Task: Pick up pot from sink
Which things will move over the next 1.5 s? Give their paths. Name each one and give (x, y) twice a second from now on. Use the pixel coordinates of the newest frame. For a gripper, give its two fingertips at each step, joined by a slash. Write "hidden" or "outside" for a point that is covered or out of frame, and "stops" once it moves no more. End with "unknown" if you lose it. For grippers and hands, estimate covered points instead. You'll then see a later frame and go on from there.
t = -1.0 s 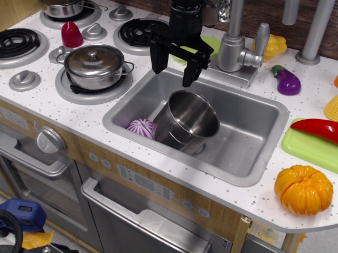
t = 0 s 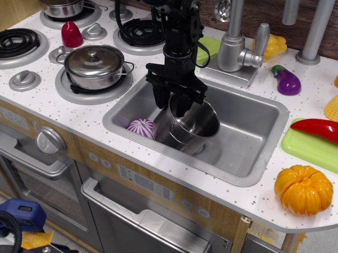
tall open steel pot: (186, 124) (195, 130) (189, 120) (199, 94)
black robot gripper: (161, 108)/(180, 116) (169, 112)/(175, 114) (180, 95)/(185, 98) (191, 66)/(197, 69)

